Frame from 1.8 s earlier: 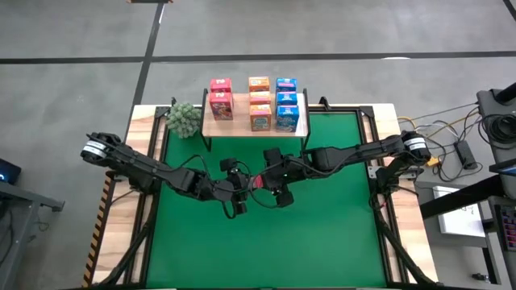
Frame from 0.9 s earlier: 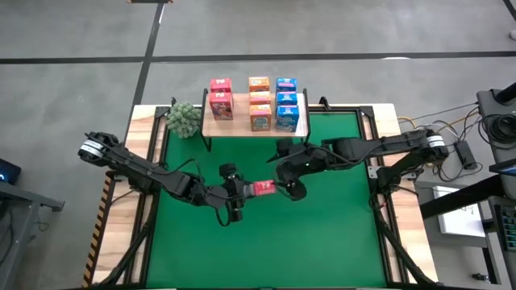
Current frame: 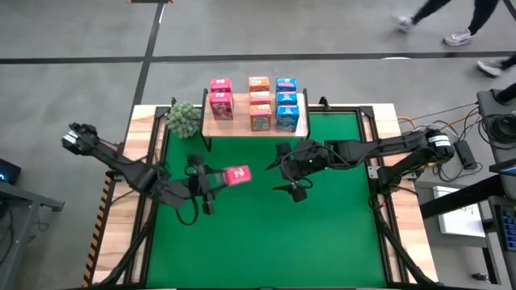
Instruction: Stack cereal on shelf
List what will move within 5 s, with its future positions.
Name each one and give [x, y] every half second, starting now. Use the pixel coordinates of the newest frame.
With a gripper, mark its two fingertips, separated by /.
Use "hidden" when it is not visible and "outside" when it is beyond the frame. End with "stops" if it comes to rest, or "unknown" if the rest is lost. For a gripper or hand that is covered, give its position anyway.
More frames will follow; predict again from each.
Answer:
pink cereal box: [237, 176] [217, 137] [224, 134] [227, 132] [227, 131] [228, 129] [228, 127] [229, 127] [225, 135] stops
robot's left gripper: [229, 172]/[231, 183] [208, 136]/[214, 144] [218, 125]/[222, 134] [220, 129]/[222, 138] [219, 127]/[222, 136] [223, 126]/[226, 135] [221, 123]/[225, 131] [222, 125]/[225, 134] [219, 132]/[221, 141] stops
robot's right gripper: [271, 188]/[265, 171] [269, 189]/[264, 172] [268, 189]/[263, 172] [270, 190]/[264, 173] [270, 190]/[265, 173] [270, 190]/[265, 173] [270, 190]/[265, 173] [269, 189]/[264, 173] [264, 182]/[259, 164] [253, 157]/[250, 138] [238, 143]/[234, 125]

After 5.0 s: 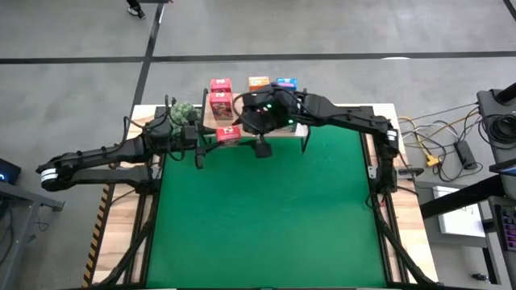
pink cereal box: [228, 136] [228, 136] [228, 136] [229, 134] [229, 133] [229, 132] [230, 135] [228, 134] [225, 126] [223, 120] [222, 121]
robot's left gripper: [222, 132]/[224, 141] [222, 131]/[224, 140] [223, 131]/[224, 140] [223, 130]/[225, 139] [223, 129]/[225, 138] [222, 127]/[225, 136] [221, 123]/[225, 137] [217, 121]/[221, 134] [198, 107]/[203, 121] [201, 112]/[206, 125] [202, 112]/[207, 124]
robot's right gripper: [238, 143]/[234, 125] [237, 145]/[232, 127] [235, 145]/[231, 128] [232, 138]/[229, 121] [232, 139]/[230, 125] [231, 137]/[229, 125] [230, 136]/[229, 125] [229, 133]/[228, 126] [222, 123]/[222, 116] [224, 118]/[224, 110] [224, 122]/[223, 109]

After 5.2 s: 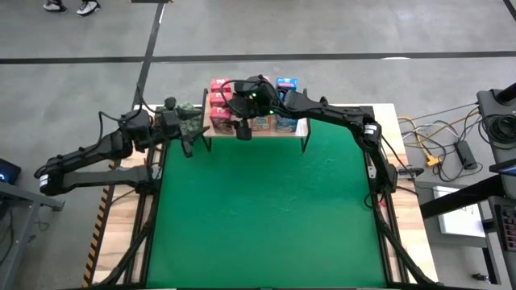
robot's left gripper: [204, 112]/[209, 125] [209, 114]/[214, 126] [210, 115]/[215, 127] [210, 115]/[215, 127] [216, 157]/[214, 171] [212, 166]/[209, 179] [209, 167]/[206, 180] [208, 171]/[207, 176] [207, 171]/[207, 171] [204, 166]/[204, 166] [212, 153]/[212, 153]
robot's right gripper: [223, 121]/[223, 108] [229, 118]/[229, 105] [233, 119]/[233, 119] [233, 116]/[233, 116] [230, 152]/[230, 152] [230, 168]/[230, 168] [235, 171]/[235, 171] [258, 170]/[258, 170] [280, 170]/[280, 170] [294, 164]/[294, 164] [281, 141]/[281, 141]

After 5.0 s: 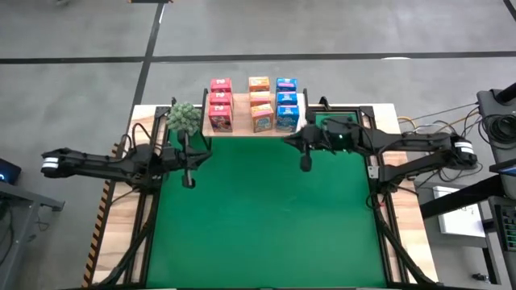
robot's right gripper: [281, 141]/[281, 141] [269, 120]/[269, 120] [252, 113]/[252, 113] [253, 110]/[253, 110] [248, 109]/[248, 109] [249, 108]/[249, 108] [255, 134]/[255, 134] [258, 125]/[258, 125] [262, 122]/[262, 122] [263, 120]/[263, 120] [254, 102]/[254, 102]

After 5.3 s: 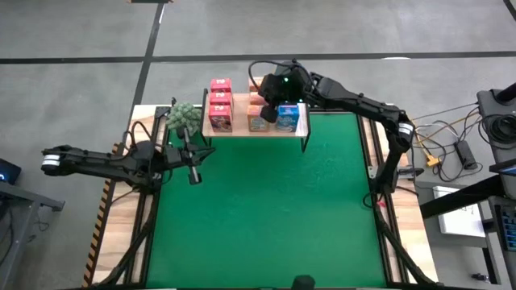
robot's left gripper: [215, 147]/[215, 147] [209, 138]/[209, 138] stops
robot's right gripper: [258, 94]/[258, 94] [259, 94]/[259, 94] [256, 96]/[256, 96] [257, 98]/[257, 98] [257, 99]/[257, 99] [258, 99]/[258, 99] [257, 99]/[257, 99] [254, 91]/[254, 91] [259, 81]/[259, 81] [258, 82]/[258, 82] [255, 100]/[255, 100]

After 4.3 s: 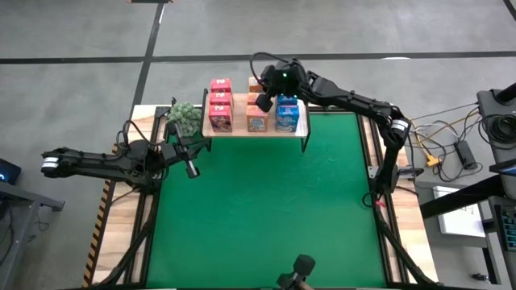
robot's left gripper: [209, 138]/[209, 138] [209, 138]/[209, 138] [205, 145]/[205, 145] [195, 161]/[195, 161] stops
robot's right gripper: [258, 82]/[258, 82] [259, 82]/[259, 82] [257, 135]/[257, 135] [285, 147]/[285, 147] [287, 147]/[287, 147] [270, 141]/[270, 141] [267, 134]/[267, 134] [261, 130]/[261, 130] [263, 129]/[263, 129] [259, 139]/[259, 139] [263, 153]/[263, 153]

